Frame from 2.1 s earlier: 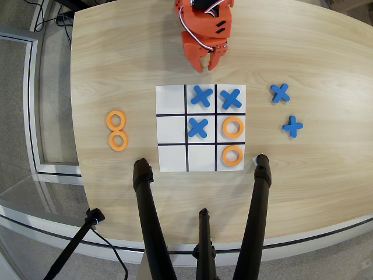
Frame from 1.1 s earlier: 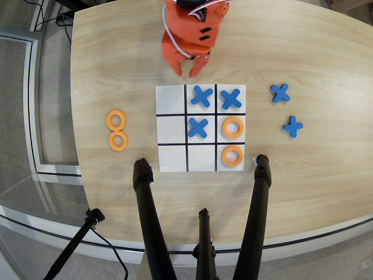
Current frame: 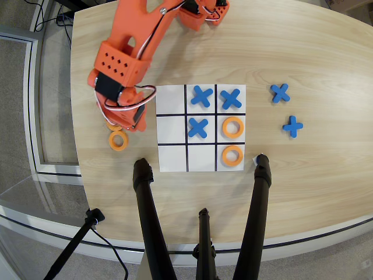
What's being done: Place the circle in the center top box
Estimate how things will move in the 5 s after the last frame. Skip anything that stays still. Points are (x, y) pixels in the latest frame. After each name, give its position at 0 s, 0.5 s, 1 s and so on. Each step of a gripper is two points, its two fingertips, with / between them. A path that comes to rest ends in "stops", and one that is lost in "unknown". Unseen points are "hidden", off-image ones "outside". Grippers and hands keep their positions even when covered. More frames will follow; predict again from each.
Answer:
orange ring: (116, 120) (116, 120) (116, 120) (116, 120) (116, 120) (117, 120) (119, 116) (121, 106) (123, 98) (125, 91) (147, 98)
gripper: (128, 117)/(144, 126) (120, 120)/(135, 130) (116, 119)/(132, 129) (118, 118)/(134, 128) (118, 118)/(133, 128) (118, 117)/(133, 128) (120, 112)/(135, 122) (125, 96)/(141, 106) (128, 88)/(143, 97) (134, 85)/(136, 86) (137, 93)/(139, 95)

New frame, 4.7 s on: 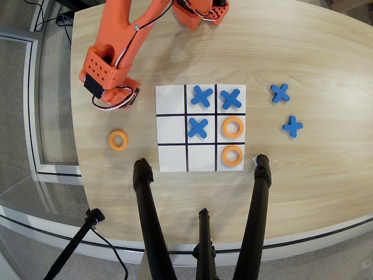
orange ring: (126, 89) (160, 104) (195, 118) (204, 139) (205, 153) (204, 156) (203, 157) stops
gripper: (135, 85)/(137, 86) (144, 107)/(146, 108) (192, 121)/(194, 123) (201, 143)/(203, 145) (209, 156)/(211, 158) (210, 162)/(211, 164) (206, 158)/(207, 159) (207, 159)/(208, 161) (207, 159)/(209, 161) (206, 154)/(213, 159) (200, 155)/(215, 166)

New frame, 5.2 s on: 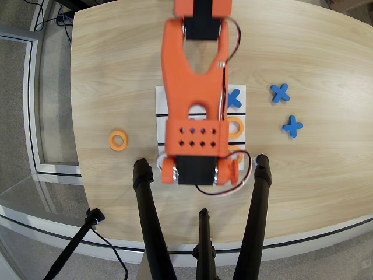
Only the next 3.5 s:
gripper: (193, 138)/(210, 149) (193, 89)/(213, 95) (196, 71)/(216, 74) (186, 89)/(201, 92) (169, 57)/(169, 57) (147, 23)/(147, 23) (147, 13)/(147, 13) (147, 13)/(147, 13)

